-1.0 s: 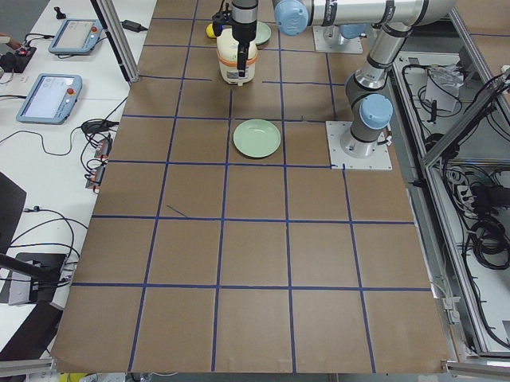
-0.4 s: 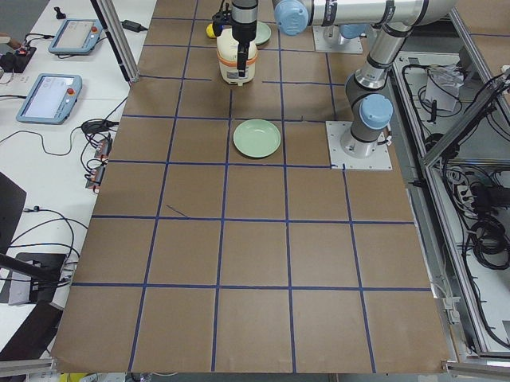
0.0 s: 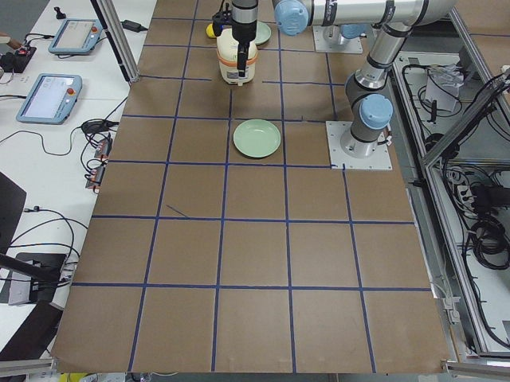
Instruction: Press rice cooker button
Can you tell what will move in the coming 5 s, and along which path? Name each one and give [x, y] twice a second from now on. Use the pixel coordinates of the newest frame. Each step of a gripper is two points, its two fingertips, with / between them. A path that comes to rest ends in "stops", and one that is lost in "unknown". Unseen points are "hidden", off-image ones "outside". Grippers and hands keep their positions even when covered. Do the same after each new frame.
left black gripper: [237, 29]/[237, 29] [237, 32]/[237, 32] [237, 35]/[237, 34] [237, 37]/[237, 36] [237, 38]/[237, 38] [237, 40]/[237, 39] [237, 40]/[237, 39] [237, 38]/[237, 38] [237, 36]/[237, 35] [237, 32]/[237, 31] [237, 26]/[237, 25]

